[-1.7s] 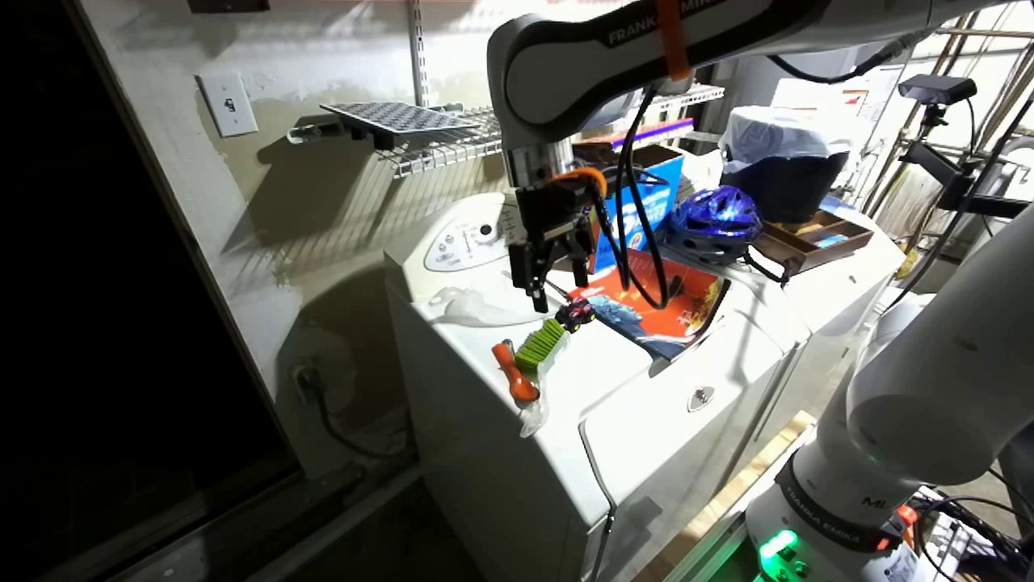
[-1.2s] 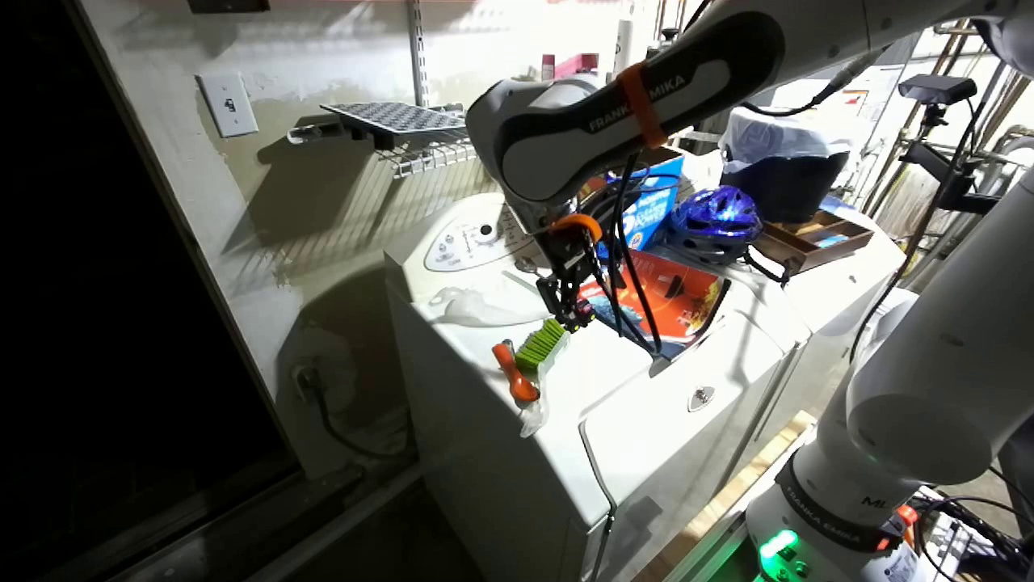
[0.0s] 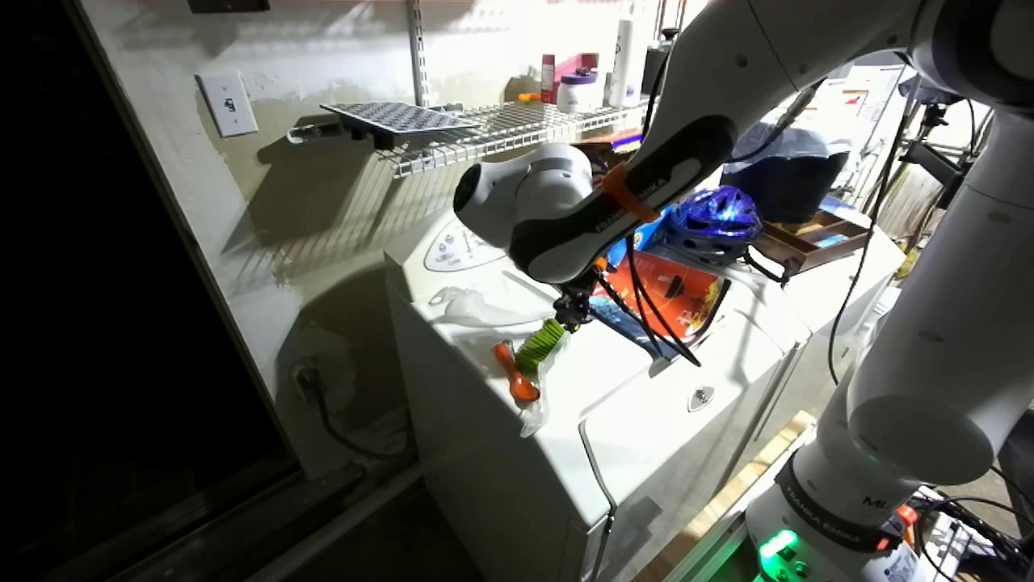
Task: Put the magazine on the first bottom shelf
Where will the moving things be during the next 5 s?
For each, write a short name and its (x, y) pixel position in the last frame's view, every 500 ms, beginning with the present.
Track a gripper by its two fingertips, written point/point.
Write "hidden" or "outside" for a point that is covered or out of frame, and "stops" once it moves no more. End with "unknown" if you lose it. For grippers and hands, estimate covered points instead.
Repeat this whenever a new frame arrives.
gripper: (612, 272)/(597, 314) (598, 302)/(579, 340) (620, 305)/(598, 342) (644, 308)/(622, 346) (658, 311)/(637, 349) (669, 315)/(649, 353) (681, 317)/(665, 357) (685, 323)/(672, 362) (678, 315)/(667, 355) (677, 331)/(672, 358) (676, 323)/(675, 331)

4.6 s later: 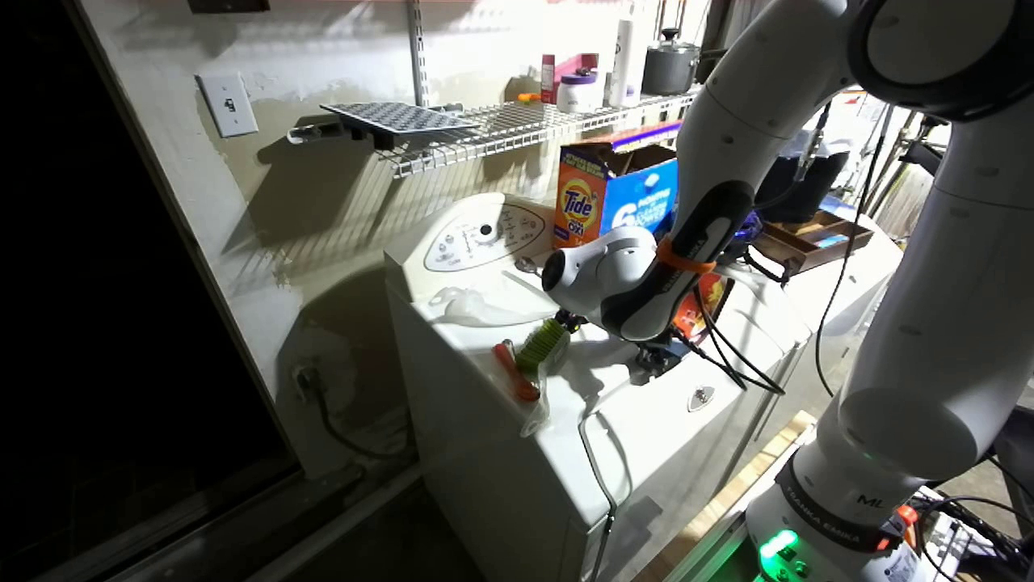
orange and blue magazine: (661, 301) (663, 291) (665, 275) (669, 261) (674, 249) (674, 243) (674, 237) (673, 231) (667, 222) (656, 211) (649, 205)
gripper: (678, 332)/(674, 356) (674, 318)/(674, 323) (671, 297)/(671, 303) (678, 281)/(678, 287) (687, 262)/(687, 268) (678, 237)/(679, 243) (675, 224)/(676, 230) (675, 206)/(676, 213) (671, 195)/(672, 202) (655, 192)/(656, 199) (640, 186)/(641, 193)

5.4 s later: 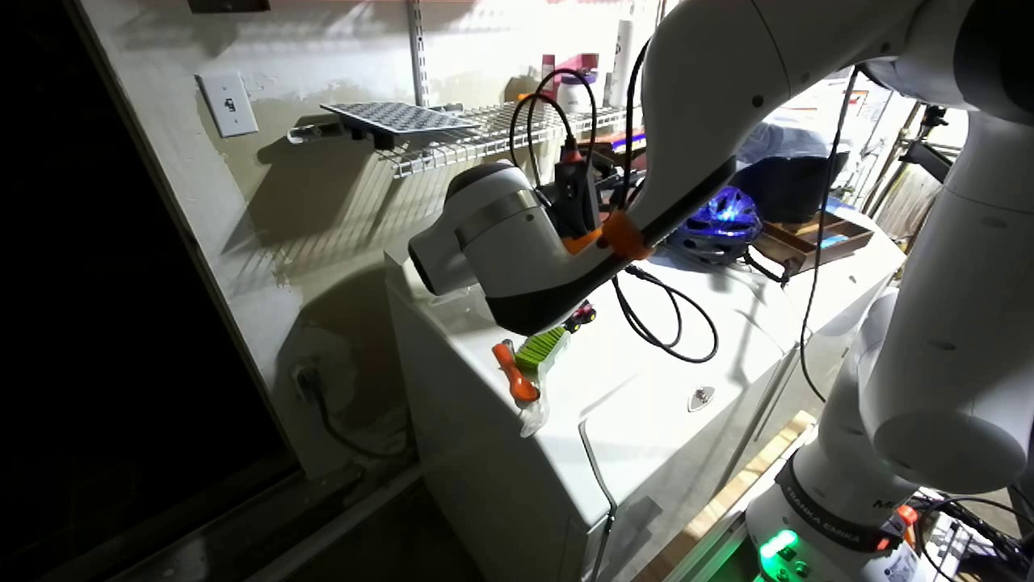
orange and blue magazine: hidden (630, 178) (632, 148) (643, 117) (647, 101) (647, 92) (645, 87) (645, 89) (646, 85) (642, 86) (637, 88)
gripper: (630, 171)/(631, 178) (625, 151)/(625, 158) (636, 119)/(637, 127) (650, 82)/(650, 90) (641, 69)/(641, 78) (639, 52)/(639, 61) (641, 48)/(640, 57) (640, 53)/(640, 61) (646, 49)/(645, 57) (643, 40)/(643, 48) (640, 48)/(639, 55)

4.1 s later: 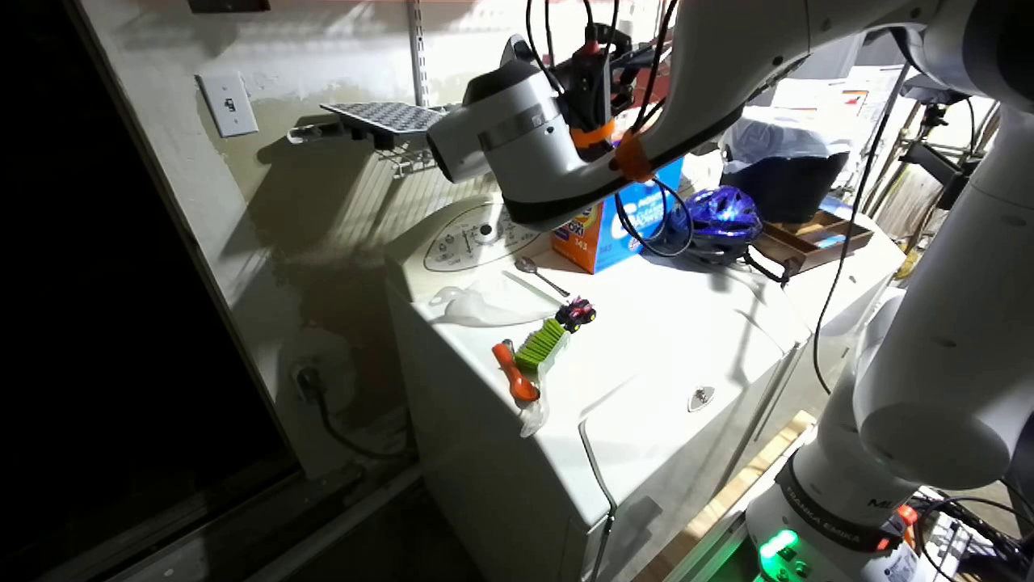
orange and blue magazine: (646, 84) (641, 86) (635, 89) (625, 91) (605, 93) (585, 95) (569, 99) (559, 99) stops
gripper: (646, 44)/(645, 52) (643, 44)/(642, 51) (638, 50)/(637, 57) (633, 60)/(633, 67) (620, 65)/(619, 71) (604, 70)/(603, 76) (591, 76)/(590, 82) (581, 80)/(580, 85) (579, 99)/(577, 104) (579, 109)/(577, 115) (581, 114)/(579, 120)

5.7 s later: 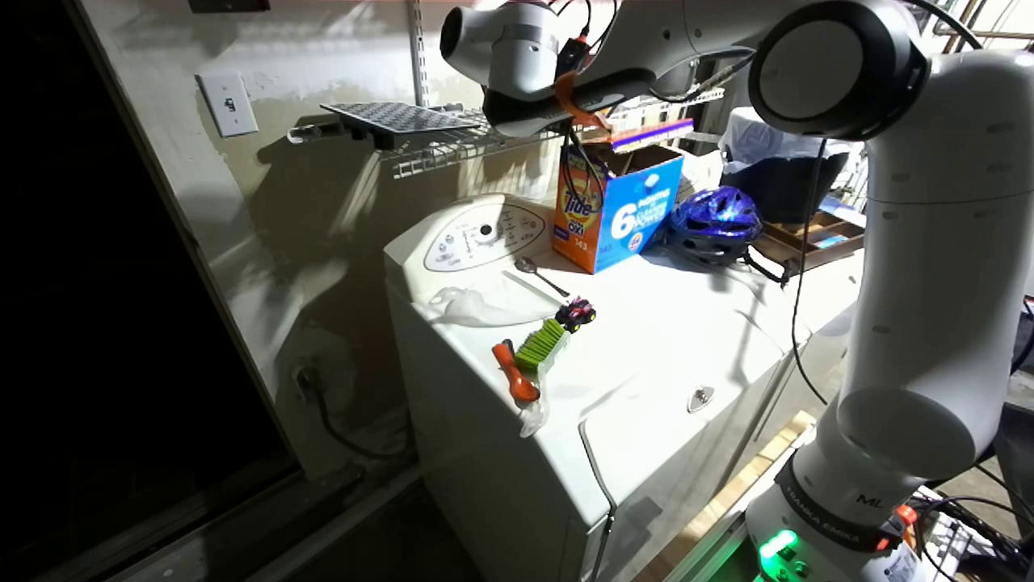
orange and blue magazine: (554, 100) (549, 102) (540, 103) (537, 105) (536, 105) (536, 106) (534, 106) (533, 105) stops
gripper: (584, 105)/(582, 110) (578, 106)/(576, 111) (569, 105)/(566, 110) (568, 87)/(554, 112) (566, 81)/(546, 116) (555, 96)/(545, 110) (535, 110)/(532, 112) (533, 111)/(530, 114) (529, 116)/(526, 118) (525, 116)/(522, 118) (525, 107)/(509, 118)

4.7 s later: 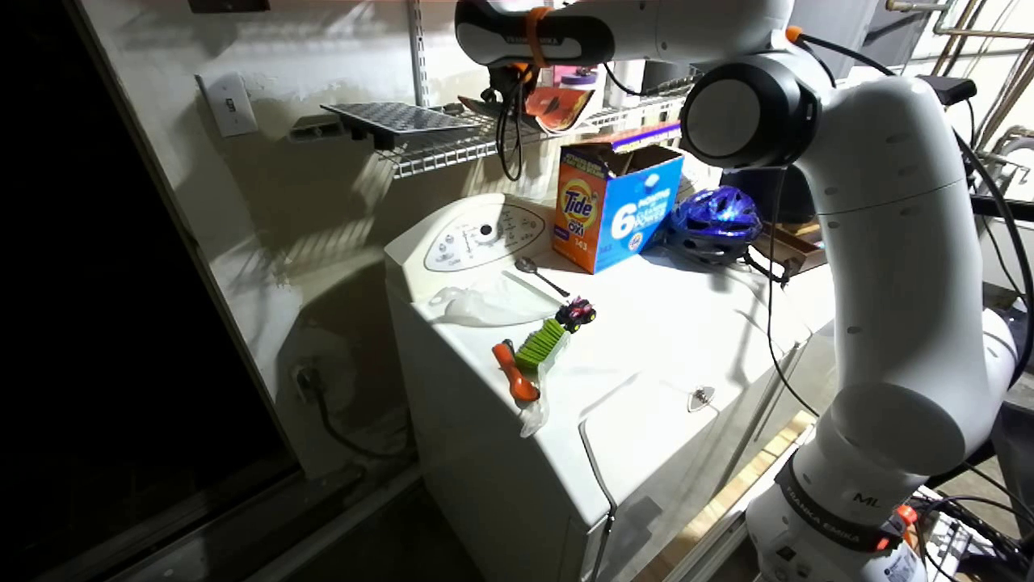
gripper: (524, 112)/(516, 117) (528, 101)/(504, 118) (535, 96)/(503, 118) (556, 92)/(523, 114) (575, 114)/(545, 133) (584, 131)/(560, 146) (580, 130)/(549, 147) stops

